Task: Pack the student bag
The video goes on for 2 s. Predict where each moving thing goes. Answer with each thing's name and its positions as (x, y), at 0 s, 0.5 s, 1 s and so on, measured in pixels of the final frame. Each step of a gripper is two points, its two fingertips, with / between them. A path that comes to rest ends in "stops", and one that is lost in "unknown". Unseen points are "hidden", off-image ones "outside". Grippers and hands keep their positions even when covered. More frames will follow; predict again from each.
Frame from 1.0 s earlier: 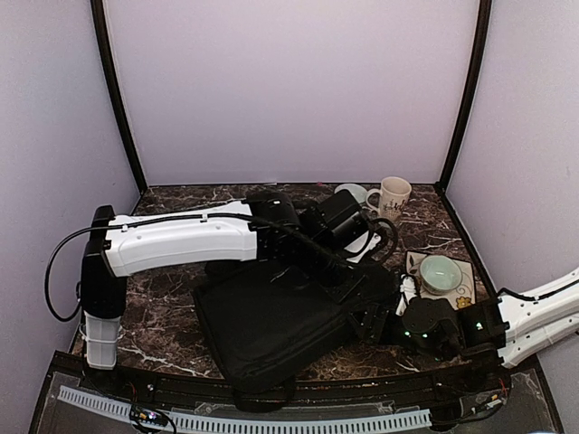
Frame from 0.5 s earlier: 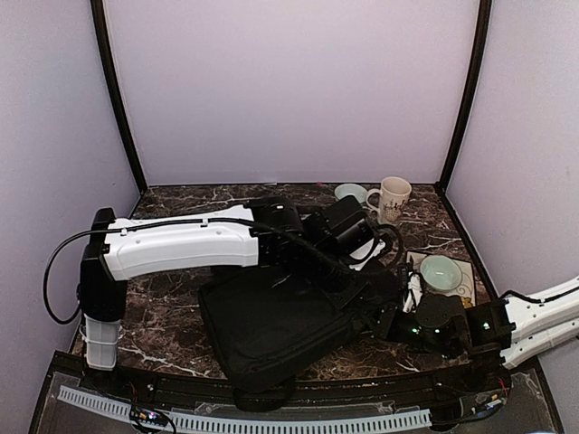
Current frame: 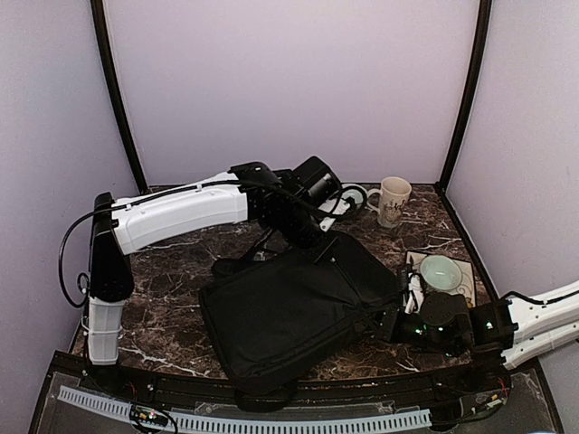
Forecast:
black backpack: (295, 308) (297, 306) (302, 305) stops
left gripper: (318, 260)/(336, 241) (307, 247)/(322, 232) (242, 226)/(250, 205) (177, 233)/(178, 212) (160, 250)/(159, 233)
right gripper: (371, 331)/(367, 316) (363, 328)/(357, 310) (377, 283)/(373, 258) (406, 240)/(409, 215) (430, 247)/(435, 229)

